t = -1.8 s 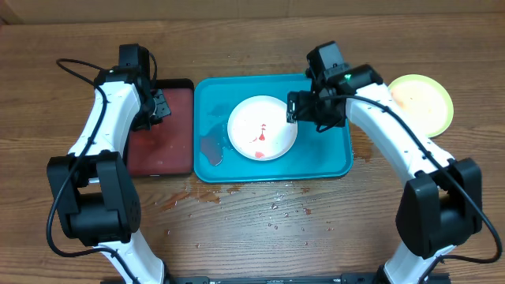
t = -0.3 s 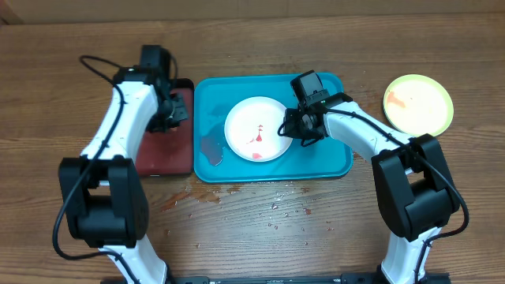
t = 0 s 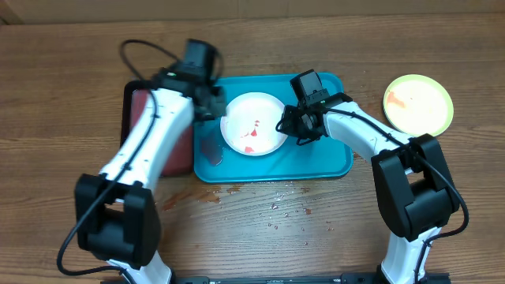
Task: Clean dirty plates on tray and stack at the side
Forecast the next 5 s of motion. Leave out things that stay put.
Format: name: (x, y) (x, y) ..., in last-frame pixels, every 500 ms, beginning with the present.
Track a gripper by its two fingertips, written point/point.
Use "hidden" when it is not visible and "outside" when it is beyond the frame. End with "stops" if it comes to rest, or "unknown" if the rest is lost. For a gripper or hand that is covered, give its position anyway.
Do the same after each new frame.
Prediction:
robot's left gripper: (215, 110)/(216, 110) (249, 124)/(249, 124) (256, 125)/(257, 125) (247, 137)/(248, 137) (252, 126)/(253, 126) (252, 124)/(253, 124) (242, 138)/(243, 138) (254, 124)/(255, 124) (251, 134)/(252, 134) (255, 127)/(256, 127) (249, 122)/(250, 122)

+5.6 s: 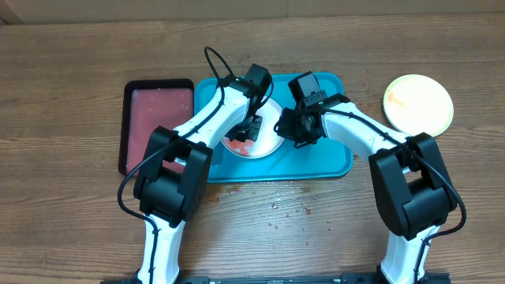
green and pink sponge: (241, 136) (254, 130) (251, 129) (242, 132) (250, 135) (253, 135) (248, 136) (246, 129) (250, 139) (239, 136) (241, 129)
robot's left gripper: (238, 138)/(239, 138) (261, 131)/(261, 131) (241, 118)/(242, 118) (238, 137)/(238, 137) (255, 131)/(256, 131) (248, 136)/(249, 137) (243, 132)/(244, 133) (245, 124)/(246, 124) (245, 148)/(246, 148) (236, 132)/(236, 132) (251, 124)/(252, 124)

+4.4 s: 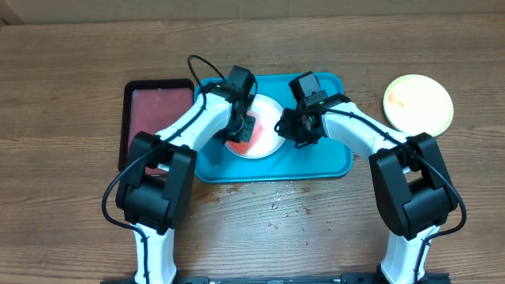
white plate: (252, 126) (252, 126) (252, 126) (252, 126) (252, 126) (252, 126) (253, 128) (256, 128) (281, 98) (278, 80) (275, 68)
green and pink sponge: (239, 139) (238, 127) (253, 138) (239, 136) (228, 133) hidden hidden (170, 133) stops
robot's left gripper: (236, 138)/(237, 139) (246, 122)/(247, 122) (266, 143)/(267, 143) (244, 137)/(244, 137) (230, 135)/(230, 135) (194, 103)/(195, 103) (151, 131)/(153, 131) (140, 135)/(177, 128) (132, 101)/(175, 93) (129, 110)/(173, 103) (129, 110)/(173, 103)
robot's right gripper: (287, 133)/(287, 133) (287, 133)/(287, 133) (287, 134)/(287, 134) (287, 134)/(287, 134) (287, 134)/(287, 134) (287, 135)/(287, 135) (286, 136)/(286, 136) (290, 137)/(290, 137) (321, 96)/(321, 96) (312, 82)/(312, 82) (311, 73)/(311, 73)

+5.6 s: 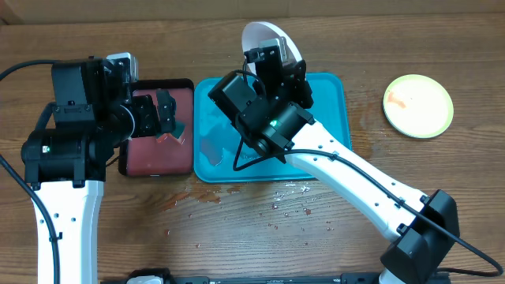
white plate: (273, 58) (265, 75) (256, 93) (250, 116) (255, 114) stops
robot's left gripper: (129, 110)/(174, 104) (128, 111)/(173, 105) (118, 117)/(164, 110) (132, 129)/(174, 125) (147, 132)/(180, 130) (157, 134)/(182, 131) (157, 131)/(179, 127) (154, 121)/(179, 116) (162, 126)/(177, 123) (169, 125)/(170, 125) (162, 111)/(163, 111)
robot's right gripper: (305, 68)/(305, 68) (290, 78)/(290, 78) (294, 93)/(294, 93) (285, 114)/(285, 114) (292, 112)/(292, 112) stops

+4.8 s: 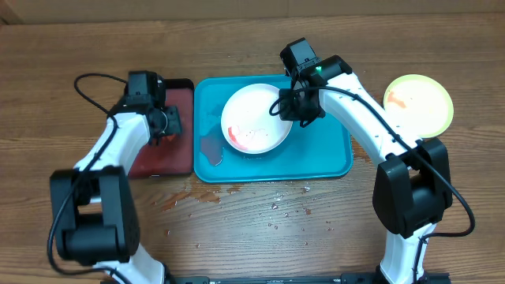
white plate: (256, 118) (256, 118) (253, 112) (251, 115) (249, 114) (247, 114) (251, 114) (252, 114) (249, 115) (246, 114) (243, 120)
green and pink sponge: (167, 133) hidden (208, 113) (240, 119) (241, 125) (239, 127) (243, 128) (254, 127) (249, 128) (227, 124) (228, 124)
robot's left gripper: (166, 122)/(168, 122) (162, 115)/(163, 114) (215, 108)/(216, 107) (235, 119)/(236, 119) (242, 120)/(243, 120) (234, 121)/(235, 121) (242, 120)/(243, 120) (256, 122)/(257, 122) (252, 123)/(252, 122) (221, 114)/(222, 114) (236, 103)/(236, 103)
robot's right gripper: (293, 115)/(293, 115) (293, 115)/(293, 115) (288, 111)/(288, 111) (285, 114)/(285, 114) (285, 114)/(285, 114) (282, 117)/(282, 117) (285, 116)/(285, 116) (285, 116)/(286, 116) (283, 117)/(283, 117) stops

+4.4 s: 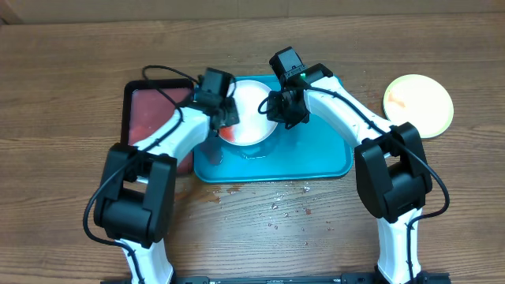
white plate: (246, 113) (244, 119) (241, 124) (239, 130) (248, 123) (260, 115) (274, 105) (287, 92) (296, 74) (291, 63) (296, 64)
green and pink sponge: (226, 125) (228, 124) (230, 123) (231, 122) (231, 109) (215, 97) (180, 116) (159, 137) (159, 141) stops
robot's left gripper: (223, 114)/(224, 114) (232, 105)/(233, 105) (237, 104)/(238, 103) (229, 118)/(230, 118) (222, 108)/(222, 108) (212, 91)/(213, 91) (156, 105)/(157, 105) (143, 137)/(164, 131) (133, 120)/(169, 109) (113, 95)/(157, 86) (112, 95)/(156, 87)
robot's right gripper: (280, 118)/(280, 118) (281, 119)/(281, 119) (273, 123)/(273, 123) (275, 123)/(275, 123) (285, 116)/(285, 116) (297, 118)/(297, 118) (317, 89)/(317, 89) (315, 86)/(315, 85) (320, 73)/(320, 73) (308, 65)/(308, 64) (303, 67)/(304, 67)

